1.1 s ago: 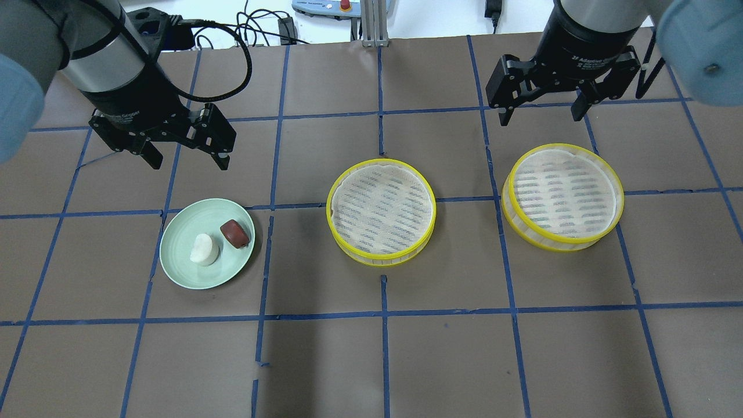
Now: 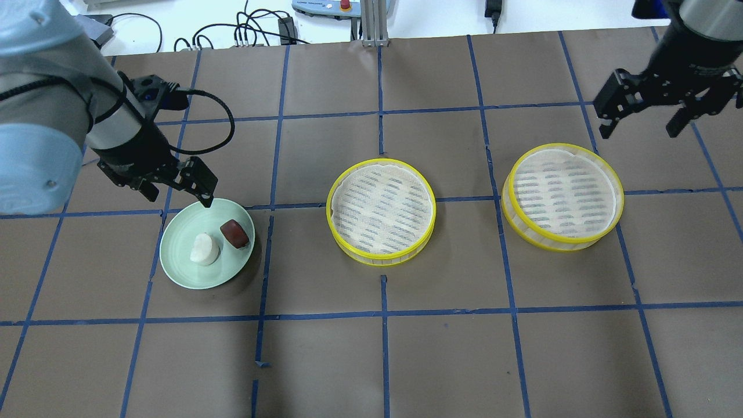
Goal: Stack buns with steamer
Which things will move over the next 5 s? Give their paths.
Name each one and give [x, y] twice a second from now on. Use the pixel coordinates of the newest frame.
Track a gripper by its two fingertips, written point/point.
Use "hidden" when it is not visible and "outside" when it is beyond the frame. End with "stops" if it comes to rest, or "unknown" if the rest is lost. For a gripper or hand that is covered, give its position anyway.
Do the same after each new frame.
white bun: [204, 248] [204, 248] [204, 248] [207, 247] [275, 211] [357, 189] [380, 179] hidden hidden hidden hidden
brown bun: [234, 233] [234, 233] [234, 233] [234, 233] [234, 233] [234, 233] [234, 233] [234, 233] [234, 233] [232, 224] [225, 200]
yellow-rimmed steamer basket: [563, 196] [563, 196] [563, 196] [563, 196] [564, 198] [563, 185] [519, 179] [424, 184] [389, 195] [382, 199] [381, 199]
robot's left gripper: [160, 197]/[211, 202] [181, 231]/[221, 236] [183, 238]/[218, 244] [206, 241]/[211, 242] [274, 200]/[277, 200] [347, 189]/[364, 184] [291, 173]/[335, 169] [214, 203]/[255, 206] [214, 234]/[251, 237] [226, 233]/[237, 235] [219, 203]/[222, 203]
robot's right gripper: [604, 135]/[666, 134] [623, 175]/[670, 172] [604, 192]/[636, 190] [607, 196]/[620, 195] [613, 194]/[617, 194] [625, 176]/[629, 176] [577, 167]/[580, 167] [473, 176]/[477, 176] [443, 195]/[447, 195] [437, 198]/[441, 198] [435, 200]/[439, 200]

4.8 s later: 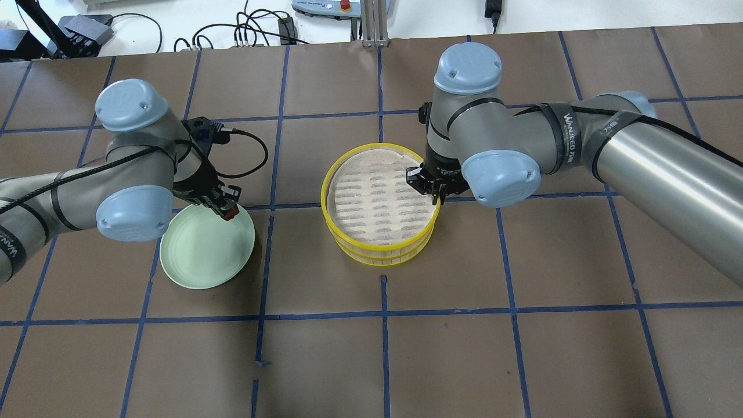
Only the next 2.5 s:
brown bun: [228, 208] [235, 183] [303, 156] [396, 191] [418, 201] [418, 201]
robot's left gripper: [224, 212]/[227, 212] [220, 186]/[223, 186] [296, 157]/[299, 157] [334, 155]/[362, 148] [273, 147]/[324, 147] [151, 123]/[213, 129]
robot's right gripper: [435, 200]/[439, 200] [430, 196]/[448, 197] [451, 158]/[505, 161] [485, 137]/[552, 138] [496, 143]/[562, 143] [499, 144]/[565, 144]

